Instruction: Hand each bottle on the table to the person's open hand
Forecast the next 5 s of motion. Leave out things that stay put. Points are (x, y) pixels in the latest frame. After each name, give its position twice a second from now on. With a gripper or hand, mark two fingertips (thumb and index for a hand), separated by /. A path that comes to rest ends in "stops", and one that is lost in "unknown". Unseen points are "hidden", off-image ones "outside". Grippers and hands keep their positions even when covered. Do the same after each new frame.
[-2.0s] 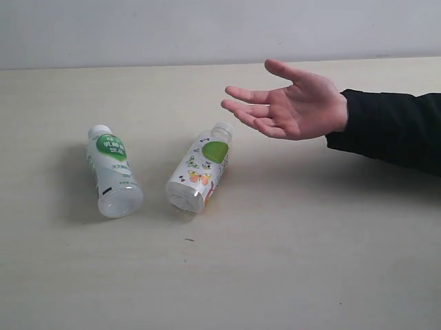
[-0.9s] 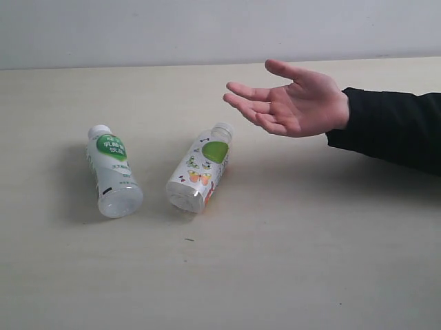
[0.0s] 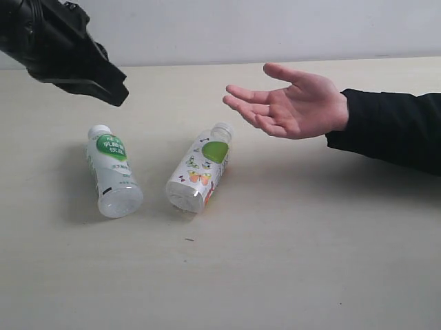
person's hand: (265, 67)/(227, 88) (265, 67)/(227, 88) (264, 69)/(227, 89) (263, 72)/(227, 90) (263, 72)/(226, 92) (262, 73)/(226, 93) (262, 74)/(226, 93) stops
robot's left gripper: (125, 103)/(125, 104) (146, 106)/(185, 119) (182, 140)/(222, 157) (190, 150)/(229, 166) (187, 160)/(224, 178) (185, 161)/(228, 181) (188, 165)/(221, 180) (182, 165)/(225, 184) (194, 157)/(235, 176) (198, 160)/(230, 176) (195, 150)/(229, 164)

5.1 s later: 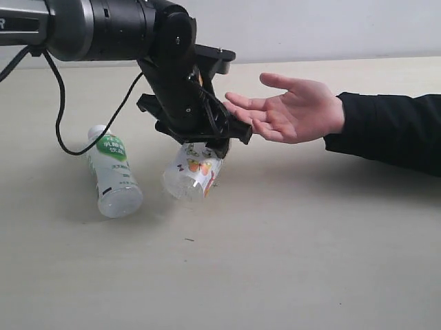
clear bottle with butterfly label: (200, 157) (183, 149) (159, 100) (238, 88) (282, 97) (293, 107) (289, 112) (284, 115) (288, 110) (295, 102) (302, 95)
person's hand: (260, 77)/(225, 95) (260, 78)/(225, 96) (260, 79)/(225, 97) (260, 79)/(226, 98) (264, 79)/(227, 100) (267, 81)/(231, 105) (270, 81)/(233, 107) (274, 81)/(234, 108) (279, 70)/(236, 99) (286, 56)/(238, 89) (292, 43)/(240, 78)
robot's left gripper: (194, 143)/(229, 156) (174, 137)/(211, 145) (146, 88)/(189, 90) (217, 80)/(267, 73) (280, 97)/(327, 84) (275, 103)/(320, 92) (271, 111)/(314, 101) (263, 114)/(317, 101) (257, 96)/(318, 81) (232, 21)/(232, 21) (158, 65)/(159, 66)

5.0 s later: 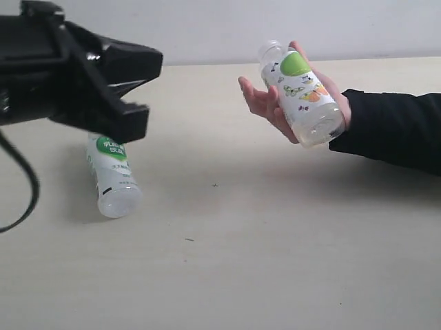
clear bottle with butterfly label: (302, 95) (370, 49) hidden hidden hidden hidden hidden hidden hidden hidden hidden
person's hand: (292, 43)/(240, 78) outside outside outside outside outside outside outside outside (290, 33)/(244, 59) (270, 64)/(231, 85)
robot's left gripper: (158, 65)/(159, 66) (86, 107)/(87, 107) (24, 105)/(25, 105) (44, 174)/(45, 175) (50, 169)/(50, 169) (107, 279)/(107, 280) (9, 159)/(10, 159) (18, 166)/(18, 166) (35, 169)/(35, 170) (35, 170)/(35, 170) (32, 133)/(33, 133)

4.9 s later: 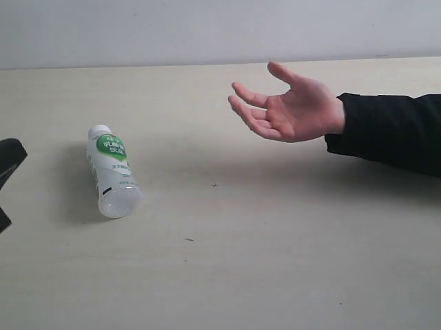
person's hand: (269, 64)/(233, 84) (270, 64)/(226, 89) (270, 65)/(223, 94) (270, 66)/(222, 97) (268, 69)/(221, 100) (267, 72)/(220, 102) (267, 73)/(220, 103) (266, 74)/(220, 105) (266, 75)/(220, 105) stops
robot's left gripper: (32, 151)/(32, 151) (4, 63)/(15, 61) outside/(25, 86) (70, 167)/(116, 160) (84, 185)/(150, 160) (99, 160)/(160, 137) (87, 157)/(151, 140) (86, 167)/(147, 153) (82, 168)/(140, 149) (83, 178)/(139, 158) (84, 188)/(140, 171)

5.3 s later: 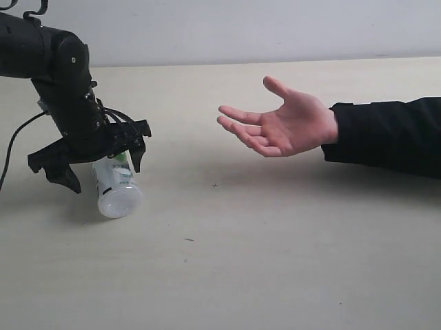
white bottle with green label: (113, 172) (113, 171) (111, 168) (102, 165) (131, 117) (222, 90) (275, 90) (284, 103) (280, 115) (280, 121) (280, 127)
person's hand: (265, 78)/(219, 109) (265, 80)/(219, 110) (264, 81)/(219, 111) (264, 82)/(219, 113) (264, 82)/(219, 112) (264, 83)/(219, 112) (264, 84)/(220, 113) (265, 85)/(220, 115) (267, 88)/(224, 119) (268, 90)/(226, 122) (269, 91)/(229, 125)
robot's left gripper: (85, 187)/(141, 170) (93, 180)/(142, 165) (100, 172)/(137, 164) (86, 176)/(125, 174) (115, 132)/(155, 122) (219, 101)/(259, 77) (261, 123)/(300, 98) (269, 120)/(311, 100) (268, 131)/(308, 113) (270, 139)/(310, 122) (267, 142)/(306, 126)

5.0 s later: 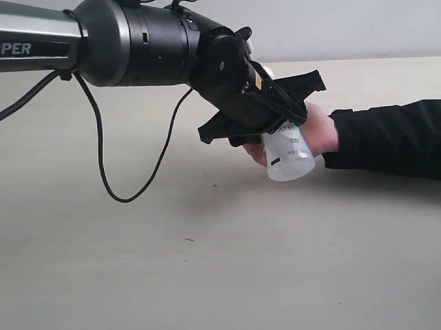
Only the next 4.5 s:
white bottle with green label: (280, 127) (280, 128) (280, 132) (278, 132) (277, 130) (296, 117) (365, 71) hidden hidden hidden
person's hand: (269, 91)/(229, 125) (269, 91)/(229, 125) (271, 91)/(228, 126) (272, 90)/(228, 125) (276, 87)/(229, 118) (282, 67)/(246, 91) (363, 13)/(330, 32) outside outside outside
robot's left gripper: (267, 142)/(306, 126) (267, 142)/(306, 126) (265, 143)/(307, 126) (259, 144)/(313, 125) (253, 126)/(312, 107) (265, 96)/(266, 95) (247, 107)/(248, 108) (118, 65)/(119, 65) (75, 75)/(76, 75) (35, 43)/(35, 43)

